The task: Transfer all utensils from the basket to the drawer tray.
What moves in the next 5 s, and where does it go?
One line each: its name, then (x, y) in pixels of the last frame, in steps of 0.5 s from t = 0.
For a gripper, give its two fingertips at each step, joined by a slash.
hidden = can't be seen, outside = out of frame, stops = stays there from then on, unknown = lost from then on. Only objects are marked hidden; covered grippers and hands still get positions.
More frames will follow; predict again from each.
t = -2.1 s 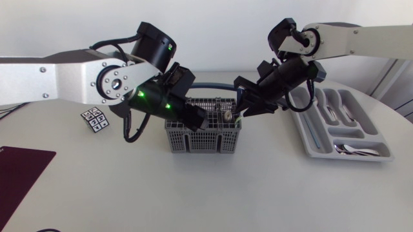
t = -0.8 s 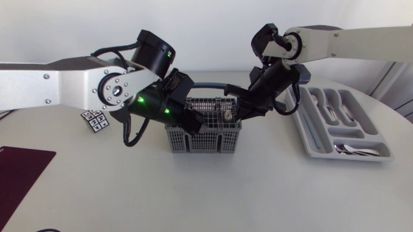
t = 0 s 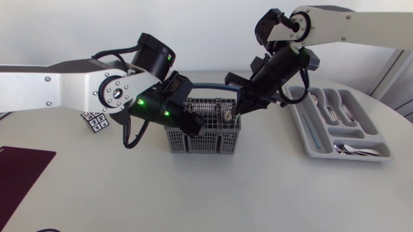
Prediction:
light green plastic utensil: (235, 124) (241, 116) (257, 103) (308, 118) (360, 132) (376, 141) (368, 147) (360, 152) stops
robot's right gripper: (232, 114)/(232, 114) (240, 103)/(241, 103) (259, 87)/(259, 87) (319, 114)/(319, 114) (363, 123)/(364, 123) (372, 138)/(372, 138) (343, 143)/(360, 142) (307, 120)/(332, 122) (247, 110)/(268, 111) (221, 116)/(239, 116) (216, 119)/(225, 119)

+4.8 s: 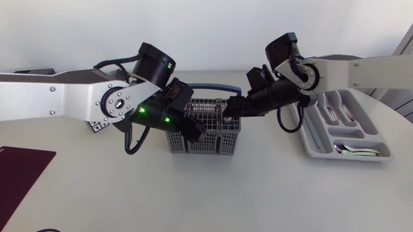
small metal spoon: (226, 121) (226, 121) (228, 118) (230, 115) (241, 101) (296, 111) (360, 130) (372, 145) (369, 148) (366, 149) (363, 150)
robot's left gripper: (190, 126)/(203, 134) (188, 126)/(201, 135) (188, 127)/(201, 135) (188, 127)/(201, 135) (188, 127)/(201, 135) (189, 127)/(202, 136) (190, 127)/(203, 136) (190, 128)/(202, 137) (186, 128)/(199, 136) (170, 121)/(183, 128) (144, 116)/(159, 122)
robot's right gripper: (218, 115)/(231, 115) (218, 116)/(221, 116) (219, 116)/(220, 116) (221, 111)/(221, 111) (231, 90)/(232, 90) (292, 102)/(292, 102) (354, 119)/(355, 119) (361, 134)/(361, 134) (336, 146)/(353, 147) (313, 113)/(345, 112) (262, 116)/(291, 110)

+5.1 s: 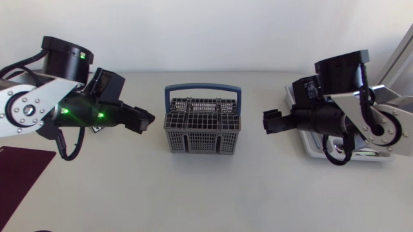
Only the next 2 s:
robot's left gripper: (134, 114)/(153, 122) (118, 118)/(144, 129) (103, 122)/(132, 135) (84, 125)/(115, 136) (66, 136)/(100, 144)
robot's right gripper: (259, 117)/(288, 111) (261, 116)/(291, 108) (280, 121)/(312, 112) (301, 124)/(336, 116) (314, 131)/(351, 124)

